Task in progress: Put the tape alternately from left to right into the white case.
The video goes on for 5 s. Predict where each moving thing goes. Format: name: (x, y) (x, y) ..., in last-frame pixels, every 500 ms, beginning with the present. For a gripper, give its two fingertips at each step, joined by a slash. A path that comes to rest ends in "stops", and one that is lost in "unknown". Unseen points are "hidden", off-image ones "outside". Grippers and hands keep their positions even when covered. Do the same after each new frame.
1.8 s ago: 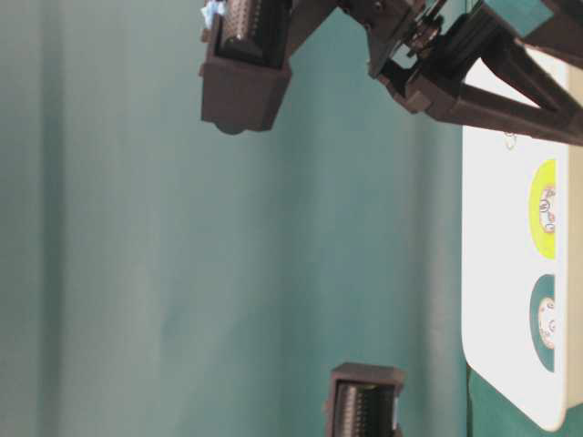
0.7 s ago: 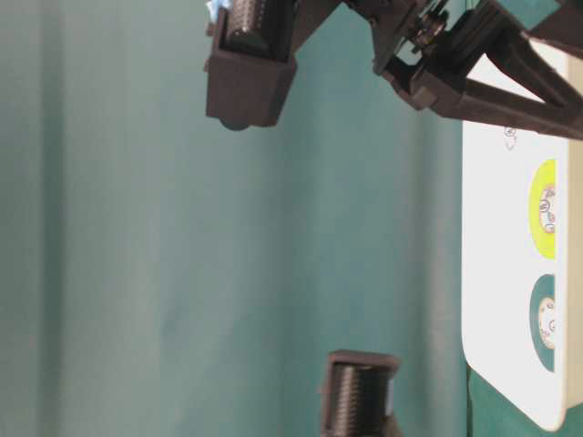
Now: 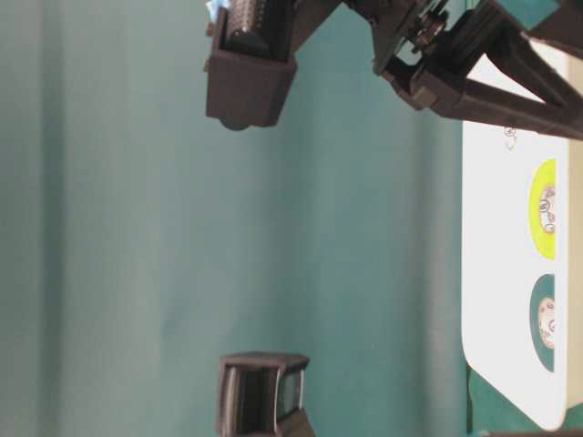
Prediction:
black tape roll: hidden (504, 341) (474, 324) (469, 310) (492, 311) (512, 309) stops
left gripper: outside (497, 342)/(521, 351) (469, 327)/(485, 337) (465, 313)/(470, 323) (488, 312)/(485, 319) (498, 317)/(490, 323) (498, 334)/(473, 337) (519, 357)/(478, 351) (560, 378)/(511, 360) (570, 385)/(519, 365) (577, 392)/(526, 371)
right gripper: (581, 137)/(581, 84) (581, 137)/(581, 84) (581, 138)/(581, 86) (581, 140)/(581, 92) (581, 144)/(581, 106) (579, 147)/(581, 115) (574, 151)/(581, 121) (570, 155)/(581, 126) (572, 155)/(581, 122) (579, 154)/(581, 108) (581, 142)/(581, 91)

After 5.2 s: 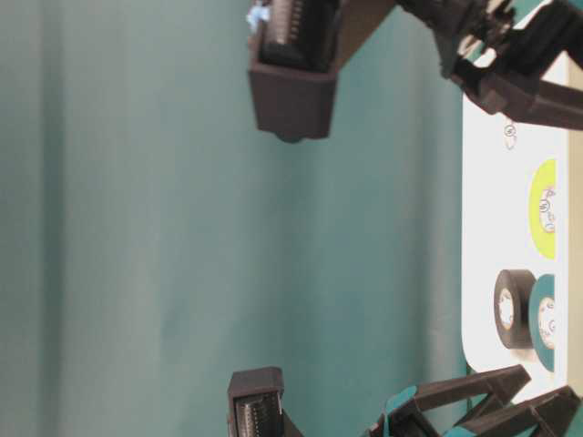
red tape roll: hidden hidden hidden hidden hidden hidden hidden (450, 185) (451, 168) (469, 150) (506, 131)
left gripper: (578, 395)/(528, 373) (578, 393)/(527, 371) (578, 393)/(527, 371) (578, 393)/(528, 371) (580, 394)/(530, 372) (581, 397)/(531, 372) (580, 399)/(530, 372) (580, 401)/(528, 372) (581, 403)/(530, 374) (581, 410)/(537, 380) (581, 417)/(543, 388)
right gripper: (581, 132)/(581, 82) (581, 146)/(581, 96) (581, 137)/(581, 91) (581, 132)/(581, 106) (581, 147)/(581, 131) (565, 171)/(568, 160) (521, 178)/(531, 173) (476, 185)/(494, 186) (457, 174)/(477, 176) (471, 158)/(491, 159) (503, 137)/(529, 136)

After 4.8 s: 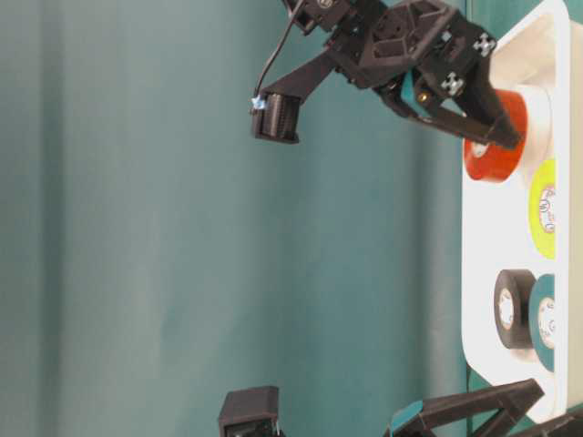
red tape roll: (496, 136) (520, 124) (529, 117) (536, 109) stops
left gripper: (581, 417)/(543, 388) (581, 417)/(543, 387) (581, 417)/(543, 387) (581, 410)/(541, 385) (580, 382)/(536, 360) (580, 332)/(537, 319) (581, 256)/(544, 258) (581, 201)/(547, 200) (581, 176)/(565, 153) (581, 151)/(581, 107) (581, 114)/(581, 68)
right gripper: (495, 143)/(518, 142) (516, 129)/(544, 127) (523, 125)/(550, 121) (504, 126)/(539, 123) (473, 97)/(506, 91) (458, 65)/(489, 57) (468, 52)/(501, 43) (471, 50)/(504, 40) (473, 48)/(506, 37) (475, 46)/(508, 35) (480, 41)/(514, 29)

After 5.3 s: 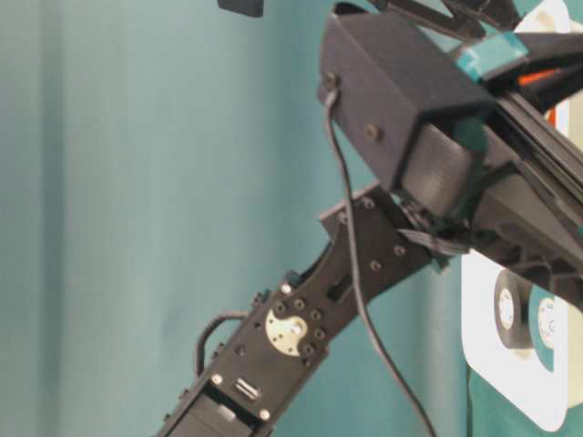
blue tape roll: hidden hidden hidden hidden hidden hidden (577, 64) (545, 90) (465, 168) (475, 186) (484, 204)
left gripper: (581, 91)/(581, 44) (581, 59)/(581, 14) (581, 73)/(581, 32) (581, 89)/(581, 52) (581, 105)/(581, 72) (581, 115)/(581, 83) (581, 117)/(581, 80) (563, 138)/(541, 108) (485, 199)/(456, 182) (495, 212)/(467, 197) (505, 225)/(478, 211)
right gripper: (484, 37)/(517, 25) (496, 25)/(532, 13) (498, 24)/(534, 11) stops

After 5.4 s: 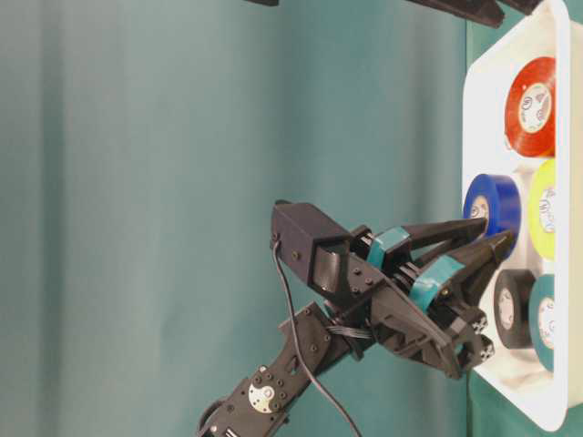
blue tape roll: (492, 218) (496, 218) (520, 221) stops
left gripper: (513, 235)/(486, 223) (515, 237)/(486, 224) (515, 244)/(463, 218) (534, 279)/(474, 244) (554, 314)/(485, 269) (562, 340)/(490, 290) (552, 351)/(486, 305) (511, 382)/(455, 339) (455, 425)/(410, 384) (465, 435)/(421, 410) outside
right gripper: (501, 22)/(535, 9) (501, 22)/(535, 9) (501, 22)/(535, 9) (501, 22)/(534, 9) (501, 22)/(534, 9) (496, 24)/(528, 10) (484, 28)/(515, 11) outside outside outside outside

